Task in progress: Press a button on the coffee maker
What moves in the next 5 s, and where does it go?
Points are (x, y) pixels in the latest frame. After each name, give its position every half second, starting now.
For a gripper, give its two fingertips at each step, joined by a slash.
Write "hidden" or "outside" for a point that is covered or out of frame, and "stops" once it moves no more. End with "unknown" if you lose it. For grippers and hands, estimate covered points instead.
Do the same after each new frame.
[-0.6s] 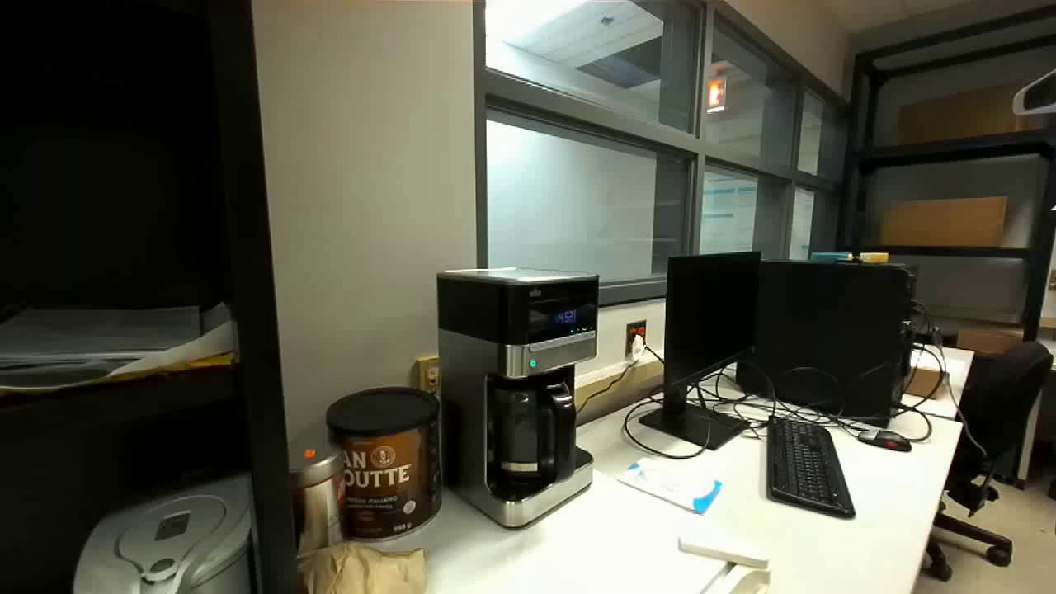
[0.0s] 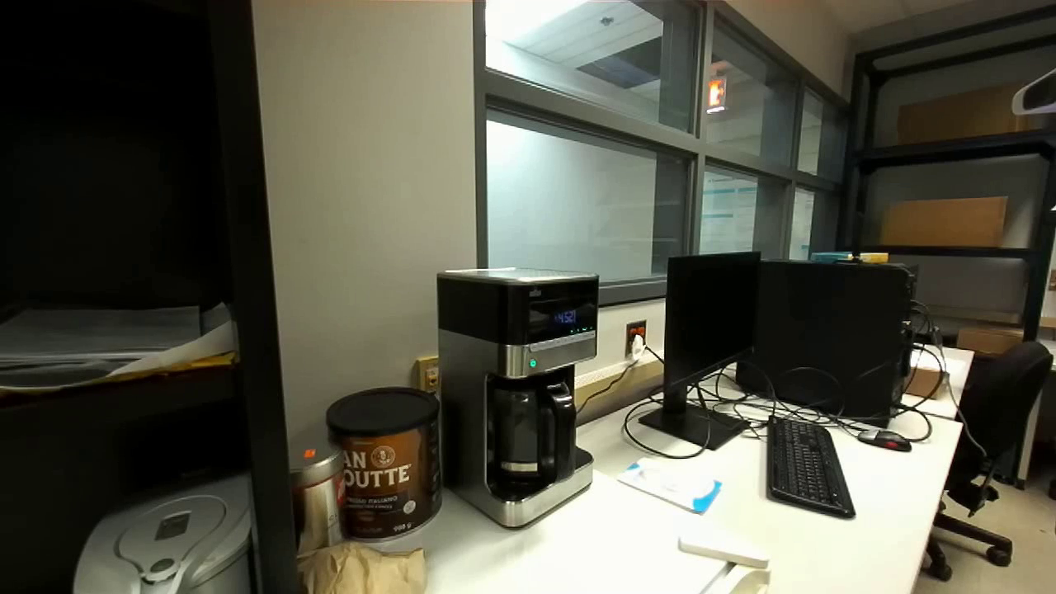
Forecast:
black robot gripper: outside outside (847, 326)/(855, 344) (762, 328)/(773, 345) (677, 330)/(692, 347) (629, 330)/(639, 342) (615, 328)/(620, 335) (598, 329)/(603, 334) (585, 330)/(590, 335) stops

